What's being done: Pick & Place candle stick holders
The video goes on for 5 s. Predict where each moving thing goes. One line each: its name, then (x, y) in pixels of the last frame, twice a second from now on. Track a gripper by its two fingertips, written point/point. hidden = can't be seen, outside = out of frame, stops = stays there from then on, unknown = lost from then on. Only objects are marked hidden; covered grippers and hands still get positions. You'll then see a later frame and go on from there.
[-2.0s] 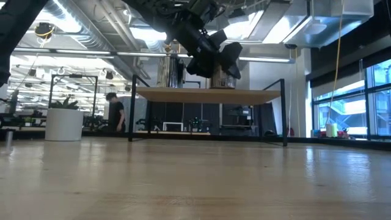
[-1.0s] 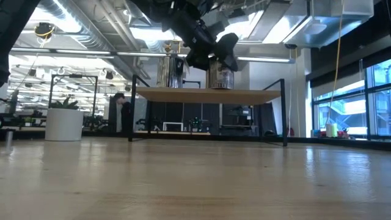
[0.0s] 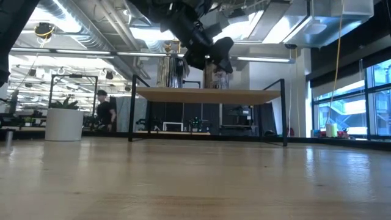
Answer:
robot's left gripper: (216, 73)/(232, 72) (216, 72)/(232, 71) (216, 72)/(231, 72) (215, 73)/(230, 74) (216, 72)/(231, 74) (216, 73)/(231, 74) (215, 76)/(230, 75) (213, 69)/(229, 66) (216, 64)/(231, 61) (222, 38)/(236, 26) (209, 5)/outside

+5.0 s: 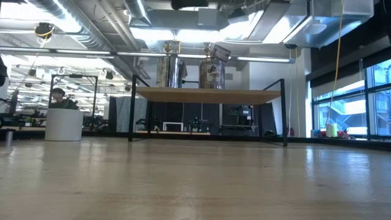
shiny metal canister with label and tag: (213, 73) (213, 73) (213, 73) (213, 73) (213, 73) (213, 73) (213, 73) (213, 73) (213, 73) (217, 73) (221, 73)
robot's left gripper: (209, 5)/outside (206, 23)/outside (211, 33)/(229, 8) (205, 32)/(224, 9) (200, 35)/(215, 14) (194, 44)/(201, 30) (196, 42)/(196, 42) (196, 51)/(196, 51) (197, 61)/(197, 61) (198, 70)/(198, 70) (206, 66)/(206, 66)

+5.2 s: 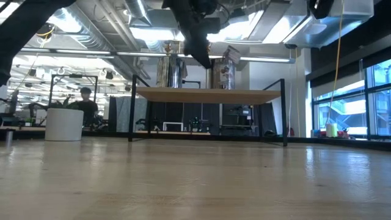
shiny metal canister with label and tag: (224, 73) (229, 73) (236, 74) (242, 75) stops
robot's left gripper: (209, 68)/(209, 68) (213, 74)/(213, 74) (218, 73)/(218, 73) (224, 71)/(224, 71) (225, 47)/(225, 47) outside outside outside stops
robot's right gripper: outside outside outside outside outside (256, 14)/(256, 14) (232, 29)/(232, 29) (228, 49)/(228, 49) (225, 65)/(225, 65) (230, 64)/(230, 64) (229, 65)/(229, 65)

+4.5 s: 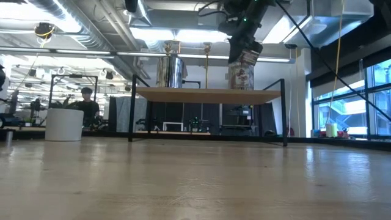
shiny metal canister with label and tag: (242, 75) (245, 74) (248, 74) stops
robot's left gripper: outside outside outside outside outside (162, 10)/(162, 10) (161, 12)/(161, 12) (162, 12)/(162, 12) (178, 4)/(178, 4) outside outside
robot's right gripper: (230, 64)/(230, 64) (229, 65)/(229, 65) (232, 71)/(232, 71) (237, 72)/(237, 72) (228, 48)/(228, 48) (220, 27)/(220, 27) (215, 6)/(215, 6) outside outside outside outside

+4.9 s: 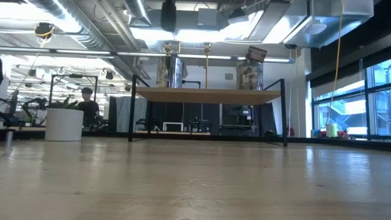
robot's right gripper: outside outside outside outside outside outside outside outside outside outside (324, 24)/(324, 25)

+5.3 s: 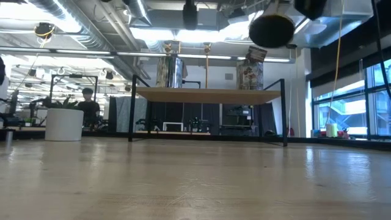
gold candlestick holder: (273, 23) (239, 1) (240, 10) (245, 24) (250, 42) (245, 53) (242, 52) (242, 48) (245, 53) (248, 57) (249, 59)
robot's left gripper: outside outside outside outside (203, 4)/(203, 4) (203, 9)/(203, 9) (202, 12)/(202, 12) (199, 16)/(199, 16) (196, 22)/(196, 22) stops
robot's right gripper: outside outside outside (249, 14)/(249, 15) (249, 40)/(250, 40) (241, 53)/(241, 53) (234, 45)/(234, 45) (238, 44)/(238, 44) (241, 53)/(241, 54) (245, 59)/(245, 59) (244, 62)/(244, 62)

